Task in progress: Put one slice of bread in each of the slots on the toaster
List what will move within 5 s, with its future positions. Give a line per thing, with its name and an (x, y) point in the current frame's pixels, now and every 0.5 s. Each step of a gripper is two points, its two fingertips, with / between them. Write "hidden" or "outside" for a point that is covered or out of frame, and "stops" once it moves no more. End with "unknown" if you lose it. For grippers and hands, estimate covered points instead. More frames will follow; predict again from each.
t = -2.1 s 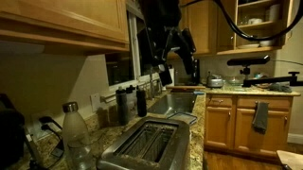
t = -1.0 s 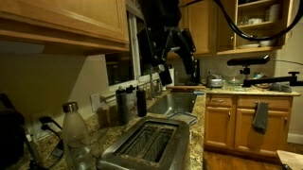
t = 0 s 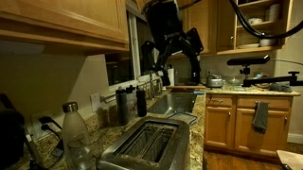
gripper: (196, 73)/(168, 85) (203, 78)/(172, 90) (207, 78)/(178, 89) (203, 76)/(179, 85) (195, 88)/(174, 95) (191, 95)/(172, 100) (189, 103)/(171, 107) (185, 112)/(167, 116) (185, 117)/(167, 121) (186, 118)/(169, 122) (186, 121)/(168, 125)

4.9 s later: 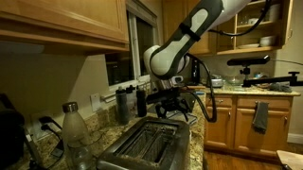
gripper: (187, 120)/(169, 124) (185, 123)/(168, 126) (185, 124)/(167, 127) (185, 124)/(168, 127) (186, 124)/(169, 126) (180, 123)/(164, 125) (179, 124)/(162, 126) (180, 127)/(164, 129) (178, 130)/(169, 131) (175, 130)/(172, 131) (174, 128)/(172, 129)

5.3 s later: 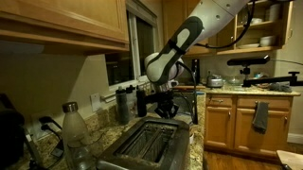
slice of bread: hidden hidden hidden (172, 97) (166, 90) (158, 95) (149, 104) (142, 114) (142, 121) (143, 128) (144, 141)
gripper: (172, 124)/(170, 124) (170, 116)/(168, 116) (171, 107)/(169, 108) (166, 91)/(164, 91) (160, 82)/(158, 82) (152, 87)/(149, 87) (142, 95)/(139, 95) (135, 106)/(132, 106) (135, 113)/(132, 113) (139, 119)/(133, 119) (147, 118)/(126, 117)

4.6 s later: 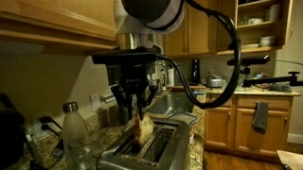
slice of bread: (143, 129) (144, 143) stops
gripper: (141, 119)/(132, 119) (148, 117)/(125, 116) (154, 113)/(128, 113) (161, 109)/(137, 109) (171, 104)/(147, 105) (186, 100)/(163, 101) (196, 98)/(174, 101) (203, 94)/(182, 99) (208, 100)/(189, 105) (207, 101)/(188, 106) (201, 112)/(182, 118)

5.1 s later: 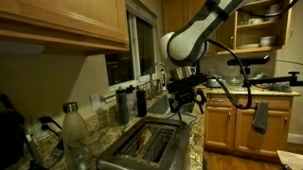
gripper: (201, 113)/(182, 119) (201, 117)/(182, 122) (203, 119)/(185, 124) (203, 120)/(185, 124) (201, 123)/(184, 127) (200, 127)/(184, 131) (199, 130)/(185, 133) (197, 131)/(185, 133) (195, 131)/(185, 132) (187, 128)/(182, 129) (184, 127)/(181, 127)

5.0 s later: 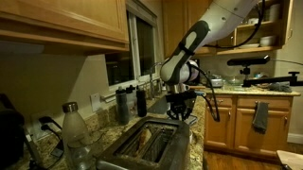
slice of bread: hidden hidden (178, 128) (177, 126) (175, 116) (174, 106) (172, 98) (166, 95) (163, 99) (161, 101) (160, 106)
gripper: (184, 127)/(181, 127) (182, 126)/(179, 126) (181, 123)/(178, 124) (181, 121)/(178, 122) (179, 110)/(176, 111) (179, 100)/(176, 101) (176, 91)/(173, 91) (171, 87)/(167, 87) (169, 90)/(165, 91) (165, 92)/(162, 93) (166, 96)/(162, 96)

